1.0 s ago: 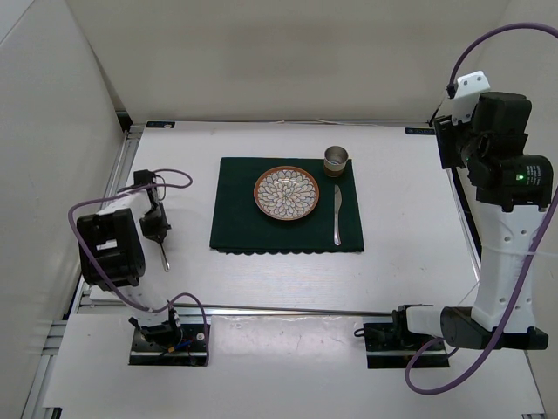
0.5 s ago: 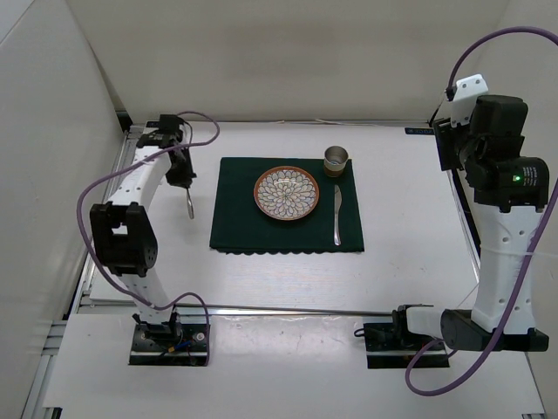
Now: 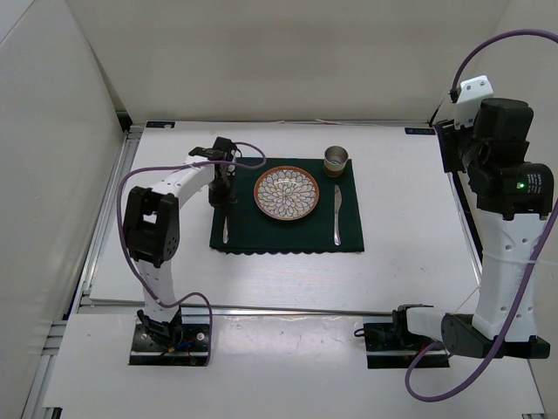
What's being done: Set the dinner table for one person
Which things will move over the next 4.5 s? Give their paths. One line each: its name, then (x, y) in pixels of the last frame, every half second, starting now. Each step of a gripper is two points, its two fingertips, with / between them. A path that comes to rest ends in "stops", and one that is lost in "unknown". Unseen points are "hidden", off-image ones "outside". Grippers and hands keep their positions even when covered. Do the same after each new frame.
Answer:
robot's left gripper: (228, 213)/(228, 213) (229, 217)/(229, 217) (232, 208)/(232, 208) (232, 209)/(232, 209) (233, 213)/(233, 213) (232, 214)/(232, 214) (228, 213)/(235, 213) (220, 191)/(235, 190) (124, 155)/(155, 148) (82, 186)/(113, 175)
robot's right gripper: (454, 151)/(483, 145) (454, 151)/(484, 145) (453, 154)/(483, 147) (454, 154)/(483, 148) (454, 155)/(483, 148) (455, 157)/(485, 151) (456, 158)/(486, 152) (451, 162)/(481, 156) (441, 218)/(481, 216) (472, 208)/(514, 216)

